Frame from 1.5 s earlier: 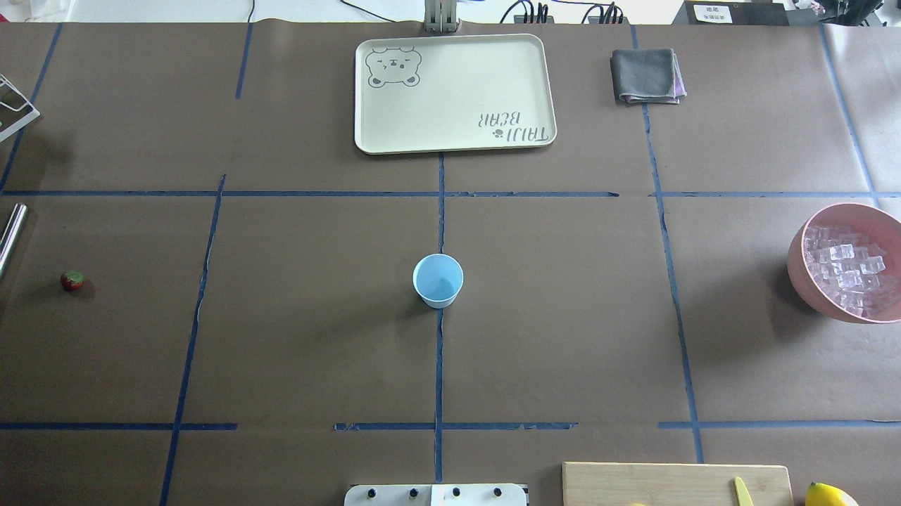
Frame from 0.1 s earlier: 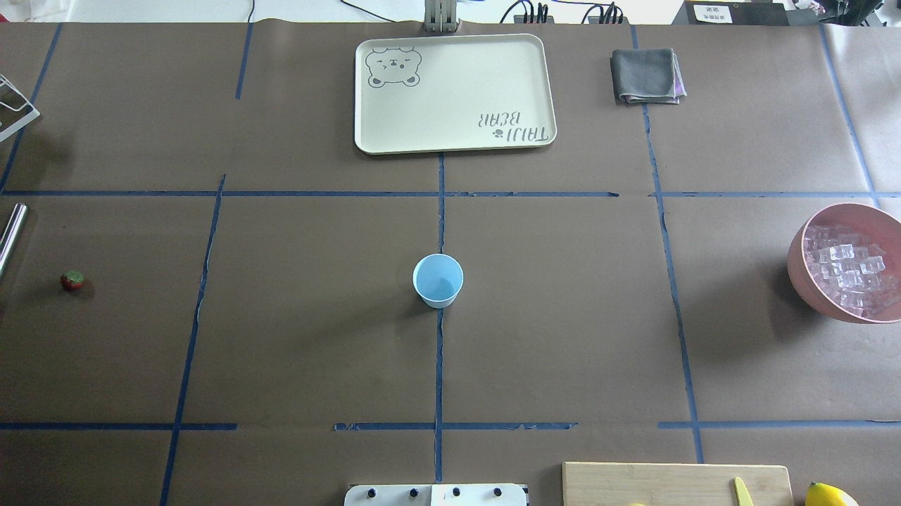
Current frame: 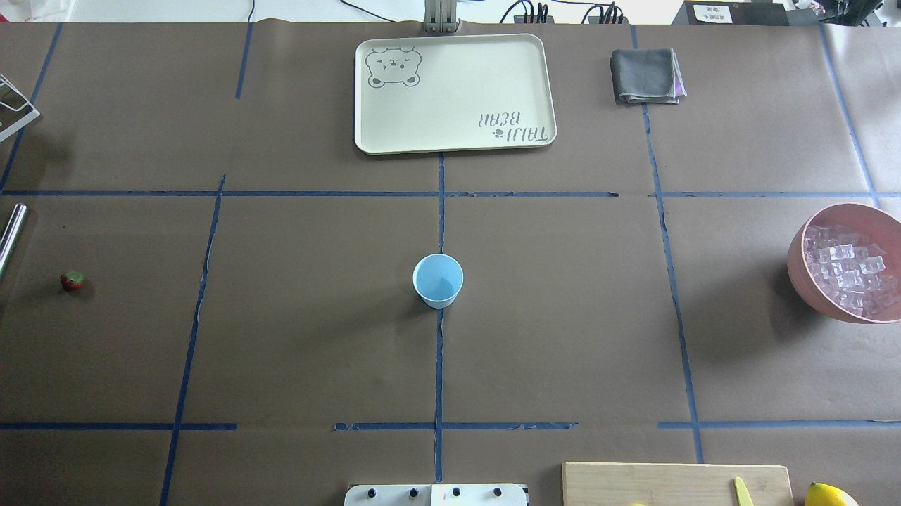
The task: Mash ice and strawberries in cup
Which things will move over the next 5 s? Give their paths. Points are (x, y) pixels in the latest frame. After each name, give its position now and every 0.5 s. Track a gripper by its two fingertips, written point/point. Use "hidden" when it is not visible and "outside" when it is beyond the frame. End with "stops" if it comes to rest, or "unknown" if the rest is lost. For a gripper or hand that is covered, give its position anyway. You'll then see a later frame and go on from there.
clear ice cube: (840, 287) (840, 287) (840, 287) (840, 287) (840, 287) (840, 287) (835, 272) (799, 215) (633, 212) (516, 237) (440, 272)
robot's right gripper: outside (850, 221)/outside (823, 252)/(877, 249) (823, 280)/(872, 276) (824, 289)/(869, 285) (830, 289)/(857, 286) (831, 274)/(843, 272) (793, 220)/(807, 219) (630, 211)/(645, 211) (485, 242)/(500, 243) (428, 270)/(442, 271)

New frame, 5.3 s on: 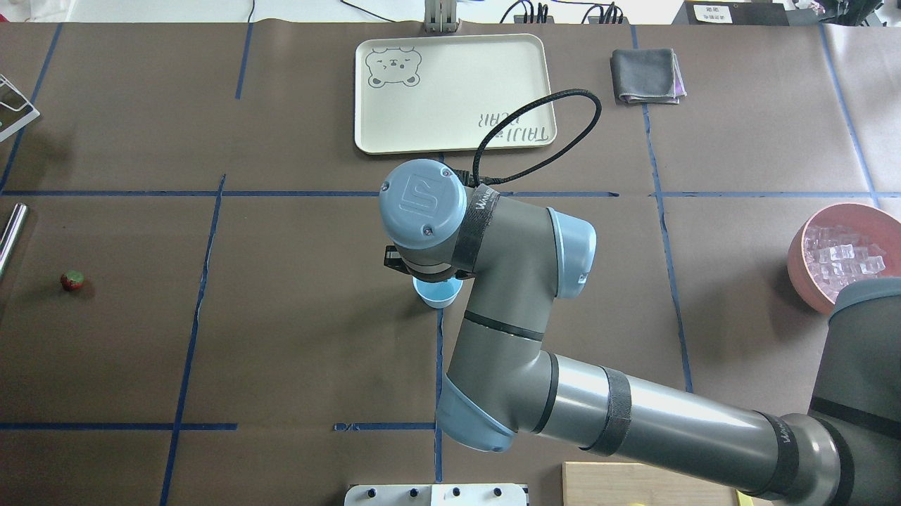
robot's right gripper: (427, 274)/(441, 275) (412, 269)/(461, 275) (452, 230)/(510, 239) (609, 202)/(670, 202) (771, 202)/(831, 190) (818, 225)/(873, 210) (821, 237)/(871, 224) (809, 256)/(852, 243) (811, 259)/(849, 248) (815, 260)/(845, 252) (824, 257)/(836, 254)

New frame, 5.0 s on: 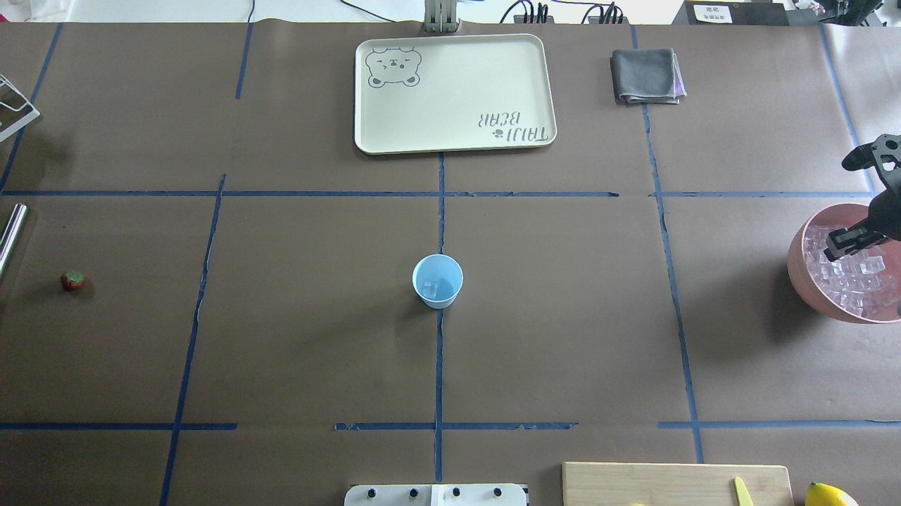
clear ice cube: (835, 254) (813, 212) (703, 163) (558, 193) (458, 231) (439, 256) (442, 283) stops
robot's right gripper: (824, 256)/(836, 253) (811, 208)/(825, 205) (687, 164)/(702, 164) (540, 190)/(556, 192) (443, 227)/(457, 230) (427, 256)/(441, 259) (409, 262)/(457, 270) (438, 237)/(496, 245) (604, 209)/(664, 205) (797, 211)/(858, 195) (887, 240)/outside

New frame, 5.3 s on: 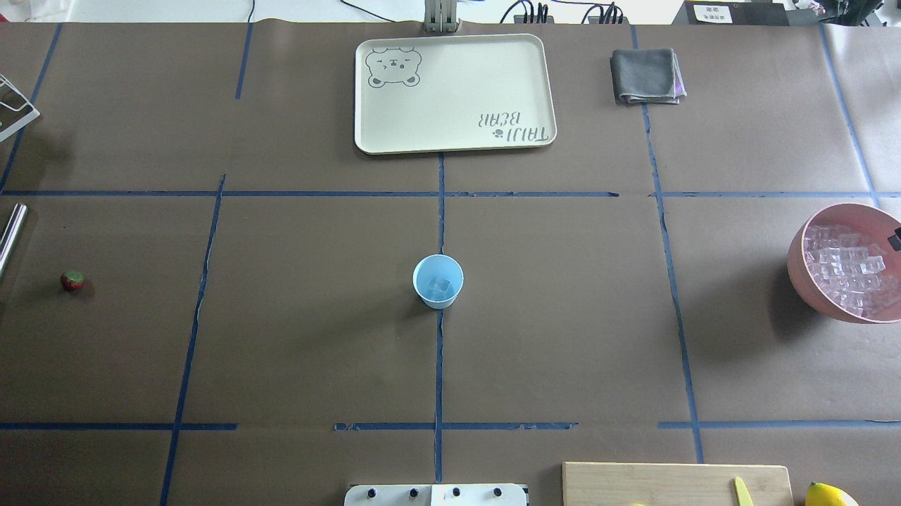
clear ice cube: (873, 264) (873, 264) (873, 264) (868, 268) (865, 271) (857, 257) (770, 227) (652, 193) hidden hidden (439, 274)
robot's right gripper: (884, 246)/outside (859, 267)/outside (845, 278)/(894, 263) (844, 278)/(878, 267) (855, 277)/(867, 273) (850, 260)/(862, 257) (790, 212)/(802, 210) (641, 197)/(654, 198) (512, 228)/(526, 230) (431, 250)/(444, 253) (413, 257)/(443, 263)

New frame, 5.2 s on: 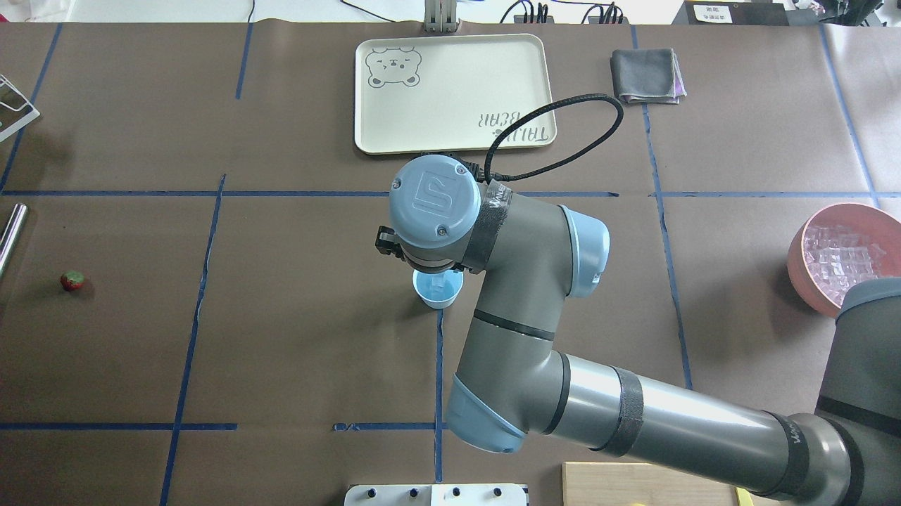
robot's left gripper: outside outside outside outside outside outside outside outside/(45, 253) (33, 258)/(79, 266) (44, 265)/(91, 273) (50, 271)/(96, 279)
robot's right gripper: (406, 255)/(450, 265) (406, 243)/(463, 254) (509, 183)/(567, 187) (671, 165)/(727, 156) (875, 197)/outside outside outside stops

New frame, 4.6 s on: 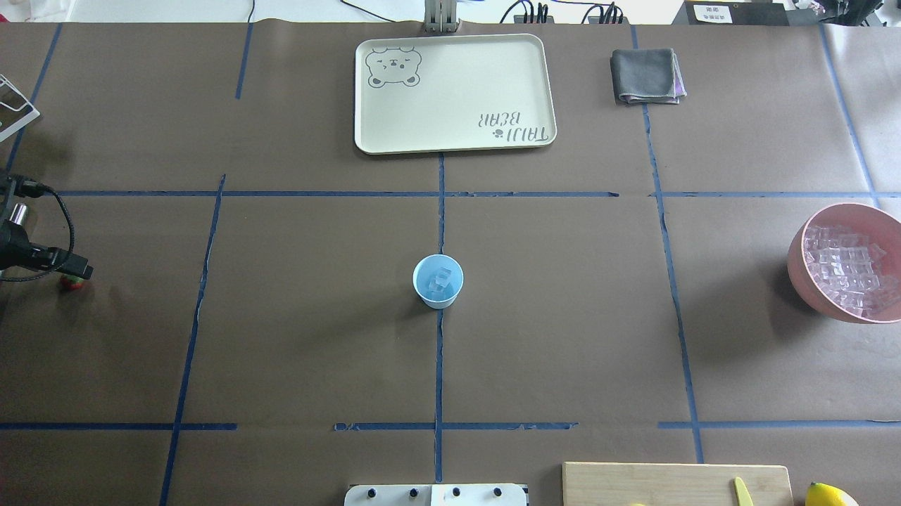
red strawberry: (72, 281) (72, 281) hidden hidden hidden (335, 253) (423, 272) (438, 279) (443, 292) stops
robot's left gripper: (45, 266)/(91, 274) (51, 272)/(97, 280) (63, 278)/(101, 284) (82, 279)/(99, 282) (148, 245)/(167, 247) (319, 251)/(340, 251) (418, 273)/(439, 271) (424, 277)/(464, 272) (409, 277)/(469, 269) (320, 271)/(379, 273) (164, 228)/(220, 244)

